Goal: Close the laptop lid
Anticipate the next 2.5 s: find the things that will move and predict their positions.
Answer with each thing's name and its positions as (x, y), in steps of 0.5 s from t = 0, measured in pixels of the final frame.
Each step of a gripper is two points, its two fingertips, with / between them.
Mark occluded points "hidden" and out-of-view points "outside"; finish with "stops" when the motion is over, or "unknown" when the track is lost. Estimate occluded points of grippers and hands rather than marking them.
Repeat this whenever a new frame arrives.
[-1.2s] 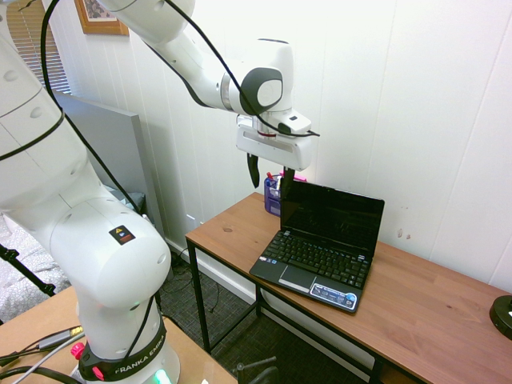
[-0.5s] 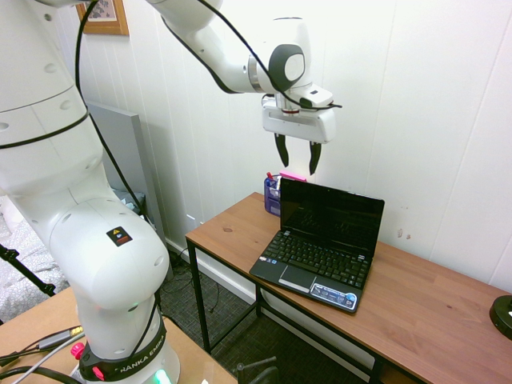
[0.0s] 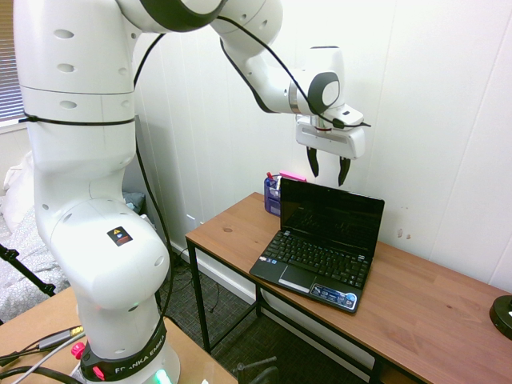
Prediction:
black laptop lid: (330, 215) (330, 215) (329, 216) (327, 221) (320, 235) (316, 251)
gripper: (342, 186)/(320, 177) (343, 196)/(327, 189) (337, 198)/(329, 195) (322, 204)/(322, 204) (316, 228)/(315, 228) (311, 251)/(311, 251)

